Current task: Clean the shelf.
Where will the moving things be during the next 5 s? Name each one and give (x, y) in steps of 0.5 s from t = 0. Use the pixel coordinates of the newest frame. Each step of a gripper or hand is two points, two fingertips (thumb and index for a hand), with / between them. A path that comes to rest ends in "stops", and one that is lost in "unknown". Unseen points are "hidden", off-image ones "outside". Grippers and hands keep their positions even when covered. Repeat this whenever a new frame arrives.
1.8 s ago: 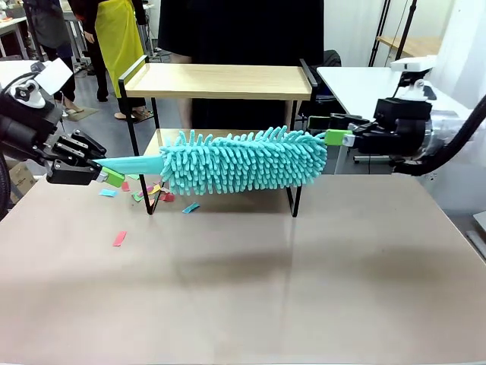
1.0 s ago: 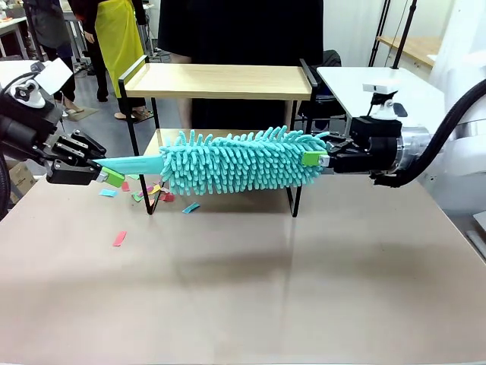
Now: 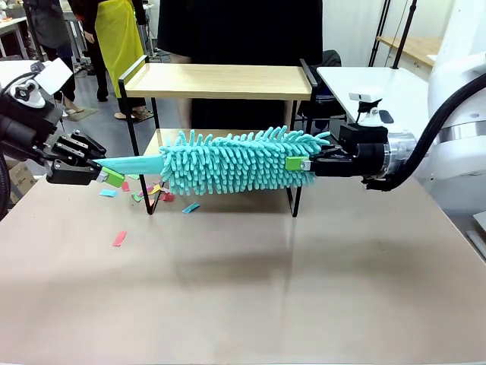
turquoise microfiber duster: (211, 162) (212, 163) (212, 163) (212, 167) (212, 167) (214, 157) (219, 132) (323, 8) (400, 8) (427, 40) (422, 88)
robot's left gripper: (123, 182)/(124, 178) (123, 182)/(124, 178) (121, 185)/(124, 175) (99, 182)/(110, 159) (7, 134)/(36, 117) outside stops
robot's right gripper: (277, 155)/(285, 163) (277, 160)/(280, 163) (277, 162)/(280, 164) (278, 163)/(280, 166) (278, 163)/(280, 166) (278, 163)/(280, 166) (289, 129)/(291, 131) (371, 21)/(371, 21) (452, 13)/(449, 12) (472, 56)/(466, 55) (443, 105)/(438, 104)

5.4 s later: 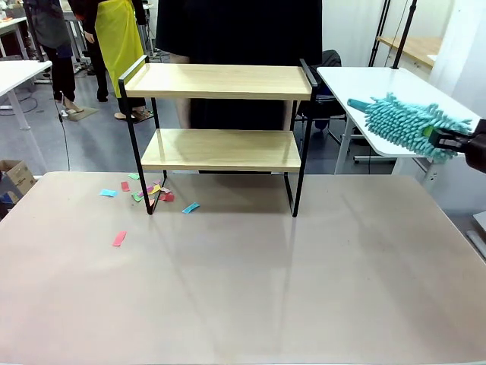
turquoise microfiber duster: (412, 125) (412, 125) (412, 125) (412, 125) (412, 125) (412, 124) (412, 119) (402, 119) (375, 133) (347, 147) (325, 157)
human hand: outside outside (355, 132)/(342, 152) (368, 114)/(354, 131) (378, 99)/(364, 115) (378, 97)/(364, 113) (376, 94)/(363, 110) (369, 94)/(356, 109) (350, 107)/(339, 119) (330, 121)/(323, 129) (314, 132)/(309, 136)
robot's right gripper: (432, 133)/(426, 132) (432, 133)/(426, 132) (432, 133)/(426, 132) (432, 133)/(426, 132) (432, 133)/(426, 132) (445, 134)/(421, 130) (476, 99)/(451, 89) outside outside outside outside

